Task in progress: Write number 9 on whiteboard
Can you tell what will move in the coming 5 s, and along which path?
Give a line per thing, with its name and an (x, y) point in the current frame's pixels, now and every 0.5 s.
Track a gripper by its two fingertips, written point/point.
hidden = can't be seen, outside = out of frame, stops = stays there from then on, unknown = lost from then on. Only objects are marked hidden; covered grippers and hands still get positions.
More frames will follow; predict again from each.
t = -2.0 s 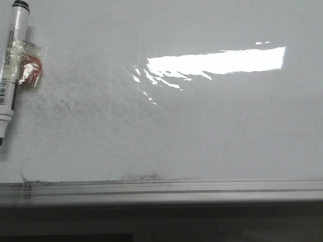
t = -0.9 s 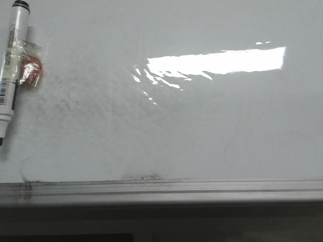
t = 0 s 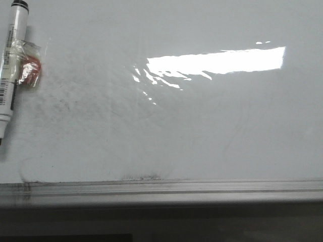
white marker with taped red magnet: (14, 70) (14, 70) (14, 70) (14, 70) (14, 70) (14, 70) (22, 70) (45, 72) (69, 73) (89, 74) (83, 78)
left gripper: outside outside outside outside outside outside (41, 84)/(16, 87) (51, 97)/(32, 94) (66, 111)/(51, 94) (79, 121)/(66, 94) (79, 127)/(66, 97)
right gripper: outside outside outside outside outside outside outside outside outside (83, 18)/(148, 25) (93, 39)/(121, 42)

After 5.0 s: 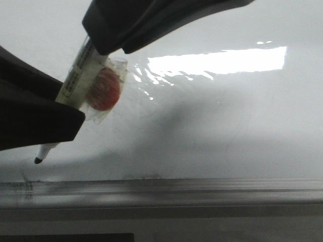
white marker with taped red magnet: (83, 78) (134, 6) (178, 0) (179, 0) (195, 64) (124, 22) (88, 21) (63, 44) (40, 65) (40, 85) (43, 107)
left gripper: (79, 127)/(66, 97) (16, 28)/(3, 15) outside outside outside (86, 70)/(65, 51) (96, 74)/(75, 61) (72, 84)/(52, 83) (52, 95)/(32, 102) (55, 89)/(28, 104) (48, 49)/(9, 81)
right gripper: (93, 39)/(121, 42) outside outside outside (205, 28)/(224, 33) outside outside outside outside outside outside

